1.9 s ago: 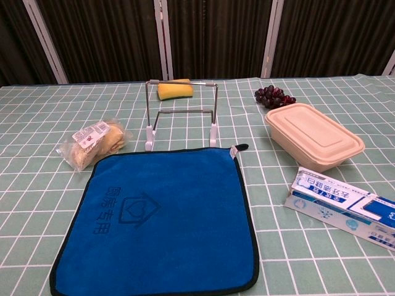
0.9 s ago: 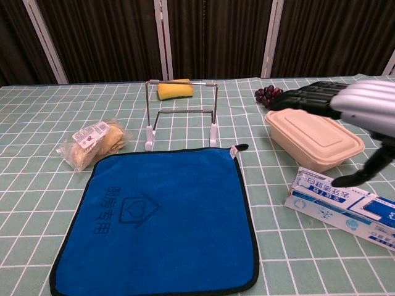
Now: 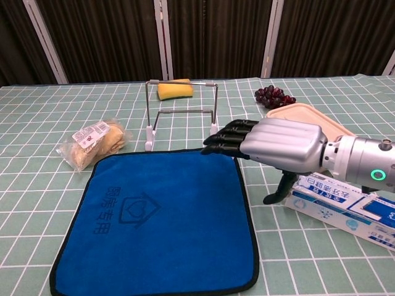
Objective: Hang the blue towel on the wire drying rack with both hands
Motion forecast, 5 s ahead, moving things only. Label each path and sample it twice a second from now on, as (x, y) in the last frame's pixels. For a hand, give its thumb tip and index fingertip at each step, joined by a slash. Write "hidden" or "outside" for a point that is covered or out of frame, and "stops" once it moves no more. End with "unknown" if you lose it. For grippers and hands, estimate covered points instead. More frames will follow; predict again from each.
left robot hand: outside outside outside outside outside outside (11, 170)/(48, 123) (55, 190)/(85, 155) (76, 206)/(102, 180) (85, 211)/(109, 190) (87, 210)/(106, 192)
right robot hand: (264, 202)/(202, 152) (250, 205)/(190, 157) (238, 205)/(179, 157) (231, 203)/(178, 159) (221, 194)/(184, 171) (220, 193)/(211, 190) (219, 189)/(210, 187) (221, 185)/(213, 182) stops

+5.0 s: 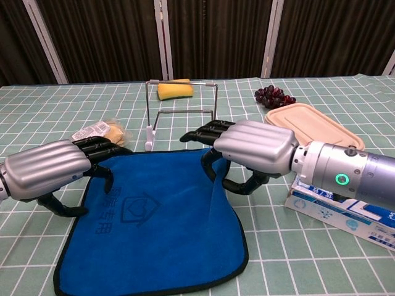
blue towel: (156, 218) (156, 218) (156, 218) (156, 218) (156, 218) (156, 218) (163, 203) (165, 130) (164, 76) (170, 55) (173, 60)
left robot hand: (87, 210)/(107, 192) (83, 208)/(102, 192) (85, 208)/(104, 191) (81, 210)/(103, 191) (88, 210)/(112, 192) (90, 201)/(102, 195) (92, 170)/(104, 162) (97, 99)/(109, 86) (103, 46)/(114, 30) (109, 25)/(117, 9) (106, 33)/(114, 18)
right robot hand: (223, 183)/(214, 181) (222, 182)/(212, 180) (222, 181)/(213, 179) (220, 183)/(212, 181) (220, 183)/(210, 181) (220, 182)/(210, 180) (215, 153)/(204, 143) (212, 71)/(201, 61) (215, 11)/(203, 8) outside (231, 0)/(222, 0)

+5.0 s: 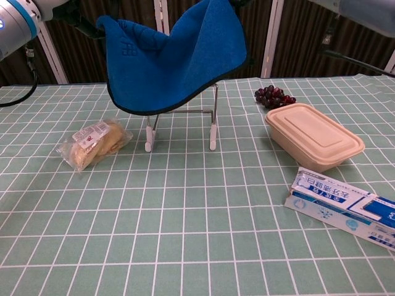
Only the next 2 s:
blue towel: (173, 60) (178, 86) (183, 104) (183, 110) (182, 116)
left robot hand: (106, 33)/(114, 18) (107, 68)/(115, 55) (115, 87)/(124, 74) (117, 94)/(127, 81) (106, 104)/(122, 45)
right robot hand: (231, 0)/(222, 0) (238, 46)/(230, 36) (241, 68)/(233, 57) (239, 73)/(231, 64) (248, 91)/(222, 41)

